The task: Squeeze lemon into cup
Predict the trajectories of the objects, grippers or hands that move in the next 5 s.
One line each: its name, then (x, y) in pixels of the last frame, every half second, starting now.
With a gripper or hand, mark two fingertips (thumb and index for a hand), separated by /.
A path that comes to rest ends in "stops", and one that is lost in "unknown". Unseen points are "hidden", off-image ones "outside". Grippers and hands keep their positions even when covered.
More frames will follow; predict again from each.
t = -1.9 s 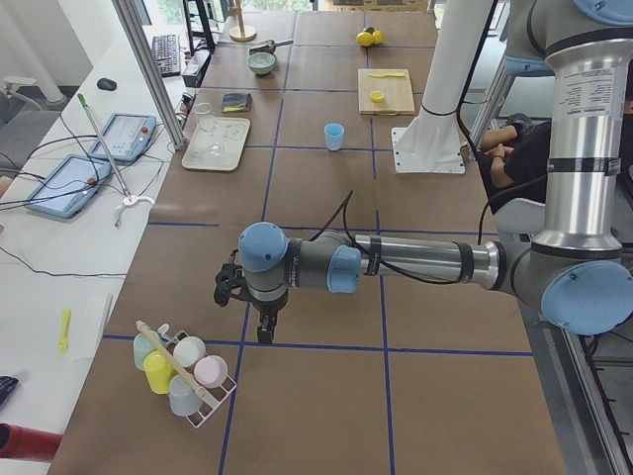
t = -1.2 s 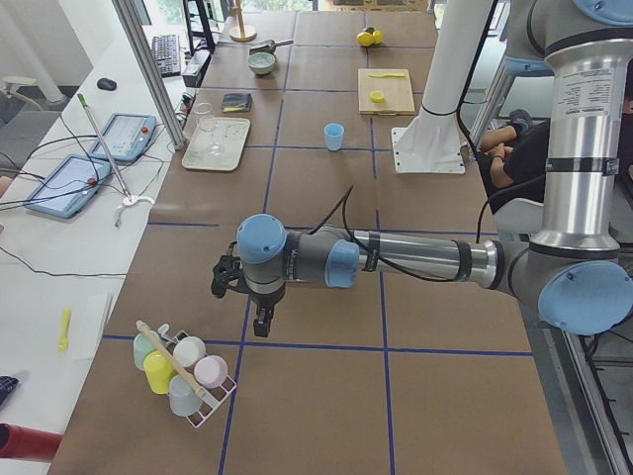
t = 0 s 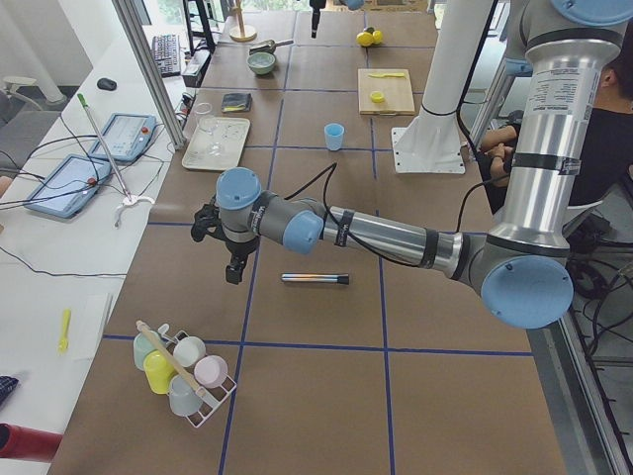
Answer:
lemon slice: (376, 95) (376, 95) (376, 95) (376, 95) (376, 95) (376, 95) (375, 96) (375, 97) (374, 93) (373, 88) (349, 97)
lemon slice: (377, 97) (377, 97) (377, 97) (377, 97) (377, 97) (377, 97) (376, 99) (376, 101) (374, 109) (370, 119) (370, 121)
robot's right gripper: (314, 41)/(315, 34) (333, 62)/(335, 55) (360, 88)/(361, 79) (373, 96)/(373, 86) (377, 102)/(376, 91) (378, 104)/(377, 93) (377, 103)/(376, 95) (377, 102)/(376, 95) (377, 99)/(376, 94) (374, 92)/(374, 86) (350, 105)/(352, 99)

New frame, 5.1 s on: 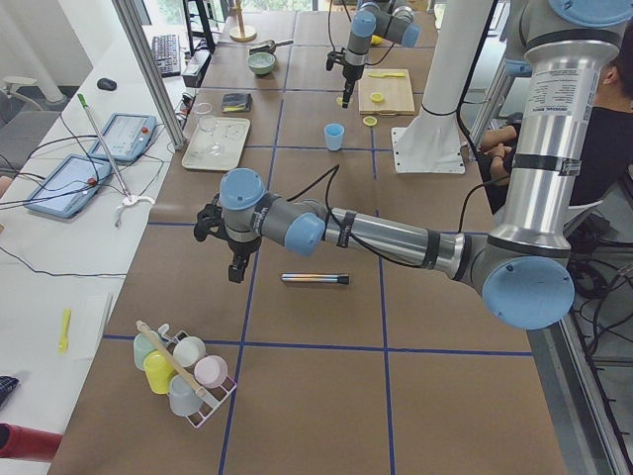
steel muddler with black tip: (315, 279) (315, 279) (315, 279) (315, 279) (315, 279) (315, 279) (315, 279) (315, 279) (315, 279) (314, 275) (307, 251)
robot's left gripper: (240, 278)/(251, 249) (241, 284)/(252, 254) (241, 286)/(252, 256) (241, 286)/(252, 257) (251, 277)/(261, 249) (273, 269)/(278, 244) (295, 286)/(299, 261) (303, 290)/(306, 266) (304, 292)/(308, 269) (306, 285)/(307, 277) (299, 260)/(301, 253)
robot's right gripper: (344, 111)/(346, 104) (335, 128)/(337, 121) (332, 135)/(335, 127) (333, 135)/(336, 124) (329, 113)/(334, 99) (310, 71)/(312, 58) (298, 43)/(300, 31) (297, 40)/(299, 28) (297, 38)/(298, 27) (296, 37)/(298, 26) (297, 32)/(298, 21)

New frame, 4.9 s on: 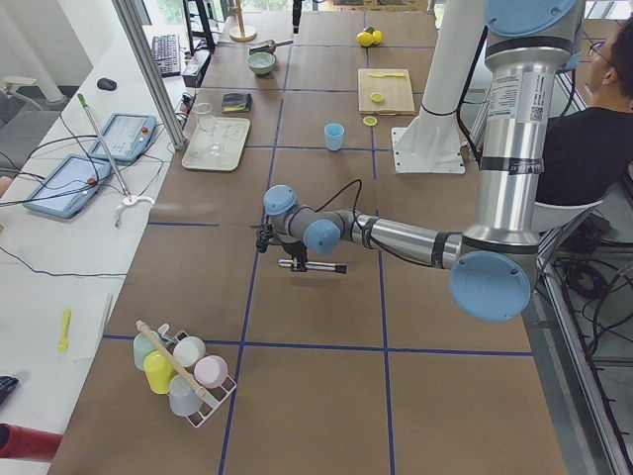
steel muddler with black tip: (313, 266) (294, 212) (276, 159) (265, 114) (284, 102) (307, 100) (321, 103) (327, 106) (327, 112) (325, 118) (315, 123)
hand on the right: outside outside outside (510, 136)/(502, 140) (553, 95)/(554, 90) (572, 77)/(578, 67) (572, 77)/(579, 67) (573, 77)/(580, 67) (573, 77)/(580, 67) (572, 78)/(579, 68) (561, 82)/(567, 73)
robot's left gripper: (303, 270)/(304, 263) (273, 220)/(276, 213) (254, 157)/(258, 152) (252, 108)/(257, 103) (276, 94)/(280, 88) (302, 101)/(305, 96) (318, 101)/(322, 96) (320, 105)/(323, 100) (320, 115)/(323, 110) (321, 115)/(324, 110) (320, 93)/(324, 89)
robot's right gripper: (296, 35)/(298, 24) (299, 20)/(299, 10) (301, 5)/outside (302, 1)/outside (308, 0)/outside (315, 1)/outside stops

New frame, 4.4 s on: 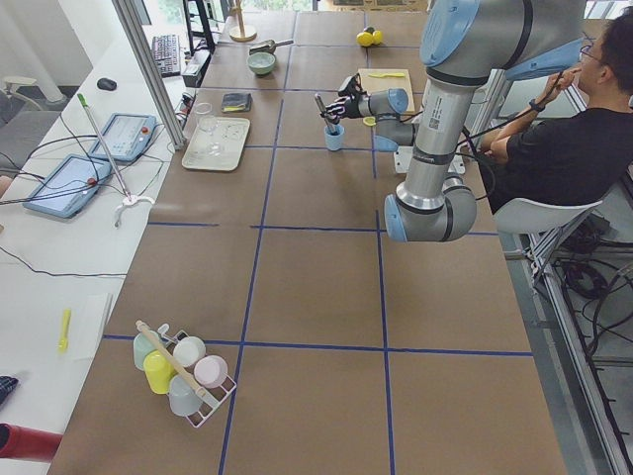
steel muddler with black tip: (326, 118) (316, 122) (305, 126) (302, 146) (308, 179) (312, 208) (312, 225) (312, 241) (312, 249) (312, 254) (312, 254)
hand on the right: (574, 77)/(581, 67) (563, 81)/(568, 72) (551, 85)/(556, 77) (546, 87)/(550, 79) outside outside outside outside outside outside outside
robot's left gripper: (320, 116)/(324, 111) (321, 96)/(325, 91) (301, 101)/(305, 97) (286, 151)/(290, 145) (291, 191)/(293, 185) (305, 218)/(305, 212) (307, 241)/(307, 236) (306, 250)/(306, 244) (302, 254)/(303, 248) (299, 250)/(301, 234) (268, 228)/(267, 207)

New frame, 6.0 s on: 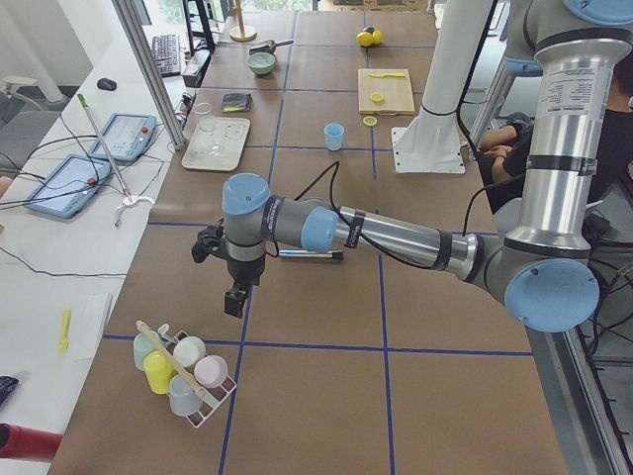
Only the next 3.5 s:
robot's left gripper: (237, 314)/(253, 285) (247, 342)/(262, 310) (259, 335)/(271, 302) stops

